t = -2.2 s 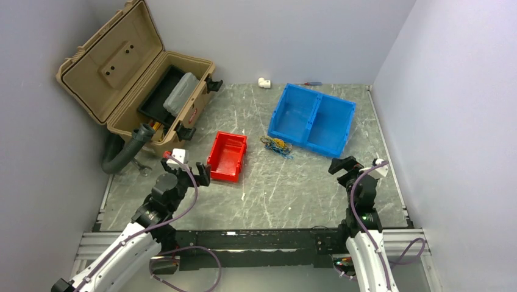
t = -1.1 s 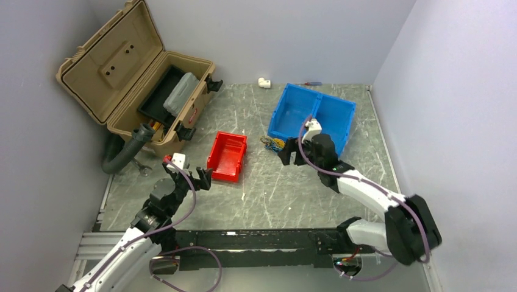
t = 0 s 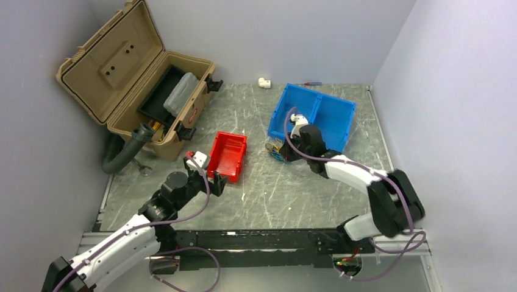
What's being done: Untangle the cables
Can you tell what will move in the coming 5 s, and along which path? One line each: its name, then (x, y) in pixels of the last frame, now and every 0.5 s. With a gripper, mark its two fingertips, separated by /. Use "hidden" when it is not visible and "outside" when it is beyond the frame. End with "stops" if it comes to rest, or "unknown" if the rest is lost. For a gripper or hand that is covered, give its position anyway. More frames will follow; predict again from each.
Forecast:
tangled blue, yellow and black cables: (279, 152) (285, 170) (290, 184) (290, 184) (291, 184) stops
robot's left gripper: (209, 166)/(228, 176) (228, 158)/(245, 169) (218, 161)/(238, 164) (247, 170)/(264, 176) (271, 181)/(285, 182) (286, 183)/(296, 183) (292, 170)/(292, 170) (282, 168)/(290, 171) (285, 176)/(293, 177) (289, 182)/(294, 182) (284, 172)/(291, 173)
robot's right gripper: (279, 151)/(280, 151) (286, 167)/(287, 167) (287, 166)/(302, 165) (297, 160)/(315, 163) (299, 170)/(316, 173) (306, 169)/(323, 174) (307, 169)/(325, 174) (303, 172)/(321, 177) (302, 173)/(318, 178) (299, 178)/(316, 182) (295, 184)/(311, 188)

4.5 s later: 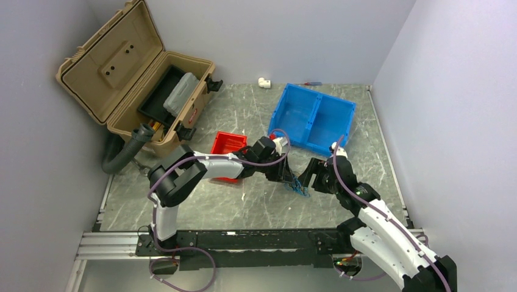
robot's left gripper: (289, 182)/(294, 182) (284, 171)/(291, 172) (270, 174)/(278, 175) (276, 182)/(284, 183) (285, 186)/(292, 187) (287, 189)/(287, 189) (288, 190)/(288, 190) (287, 191)/(287, 191) (275, 187)/(275, 187) (266, 190)/(266, 190) (268, 189)/(274, 191)
robot's right gripper: (299, 178)/(316, 182) (295, 184)/(310, 189) (282, 191)/(294, 194) (290, 185)/(301, 188) (299, 182)/(310, 186) (294, 182)/(306, 186) (290, 182)/(301, 187) (292, 189)/(296, 190) (307, 185)/(308, 185) (304, 179)/(314, 183) (294, 184)/(302, 186)

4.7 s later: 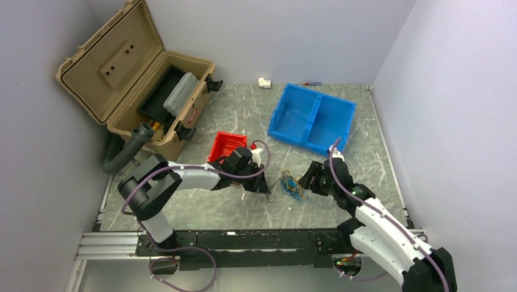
tangled blue, yellow and black cables: (291, 186) (291, 185) (291, 185) (292, 185) (286, 186) (281, 188) (278, 190) (271, 187) (267, 182) (269, 186) (270, 189)
robot's left gripper: (269, 192)/(269, 192) (274, 183)/(281, 184) (289, 185)/(292, 185) (284, 184)/(284, 184) (269, 179)/(269, 179) (270, 183)/(270, 183) (272, 186)/(272, 186) (260, 182)/(260, 182) (246, 180)/(246, 180) (261, 183)/(261, 183) (262, 188)/(262, 188)
robot's right gripper: (299, 181)/(310, 185) (295, 186)/(298, 187) (293, 189)/(298, 190) (308, 187)/(311, 189) (312, 181)/(316, 184) (286, 179)/(299, 181) (276, 187)/(288, 186) (280, 185)/(294, 185) (295, 178)/(313, 182) (279, 183)/(295, 182) (277, 189)/(292, 187)

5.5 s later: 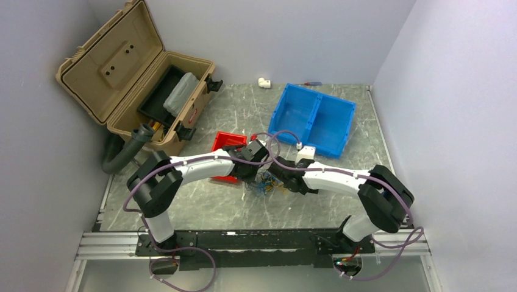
robot's left gripper: (248, 180)/(248, 180) (240, 180)/(240, 180) (261, 189)/(261, 189) (263, 191)/(263, 191) (263, 187)/(263, 187) (253, 173)/(253, 173) (247, 178)/(247, 178) (242, 174)/(252, 179) (246, 161)/(265, 170) (253, 177)/(268, 184) (260, 179)/(267, 182)
robot's right gripper: (296, 182)/(314, 185) (312, 172)/(331, 180) (286, 177)/(304, 177) (276, 192)/(294, 187) (277, 183)/(298, 183) (301, 172)/(320, 183) (313, 167)/(333, 177) (281, 183)/(298, 183) (278, 186)/(294, 185) (277, 192)/(291, 192) (277, 191)/(287, 191)

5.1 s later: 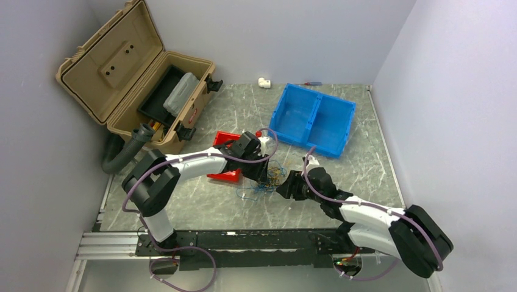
tangled blue, yellow and black cables: (267, 180) (268, 180) (276, 177) (287, 172) (292, 167) (300, 160) (298, 160) (282, 167) (279, 170) (284, 170) (284, 172)
robot's left gripper: (260, 179)/(267, 182) (264, 180)/(267, 181) (263, 170)/(263, 170) (256, 166)/(256, 166) (254, 164)/(254, 164) (251, 160)/(251, 160) (242, 163)/(257, 171) (257, 157)/(270, 169) (275, 164)/(283, 173) (279, 166)/(279, 166) (261, 165)/(261, 165)
robot's right gripper: (276, 189)/(287, 189) (272, 185)/(275, 185) (292, 177)/(293, 177) (321, 181)/(322, 181) (323, 172)/(323, 173) (330, 161)/(330, 161) (320, 159)/(321, 159) (297, 165)/(298, 165) (291, 166)/(292, 166) (308, 164)/(308, 164) (338, 165)/(338, 165)

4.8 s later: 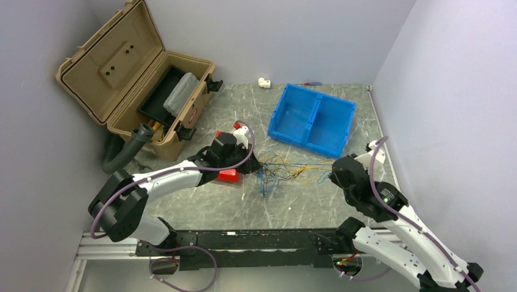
tangled blue, yellow and black cables: (284, 171) (283, 173) (282, 175) (282, 179) (279, 182) (279, 176) (282, 184) (280, 190) (279, 191) (280, 190) (282, 188)
robot's left gripper: (260, 166)/(260, 166) (260, 167)/(260, 167) (257, 174)/(257, 174) (250, 172)/(262, 181) (255, 165)/(268, 175) (272, 184)/(273, 184) (270, 189)/(270, 189) (269, 187)/(269, 187) (269, 187)/(269, 187) (274, 188)/(274, 188) (267, 189)/(267, 189)
robot's right gripper: (337, 167)/(337, 167) (331, 161)/(332, 161) (338, 159)/(338, 159) (309, 157)/(309, 157) (297, 156)/(297, 156) (290, 141)/(291, 141) (307, 129)/(312, 130) (295, 163)/(311, 166) (283, 187)/(295, 191) (275, 189)/(281, 191) (298, 184)/(298, 184)

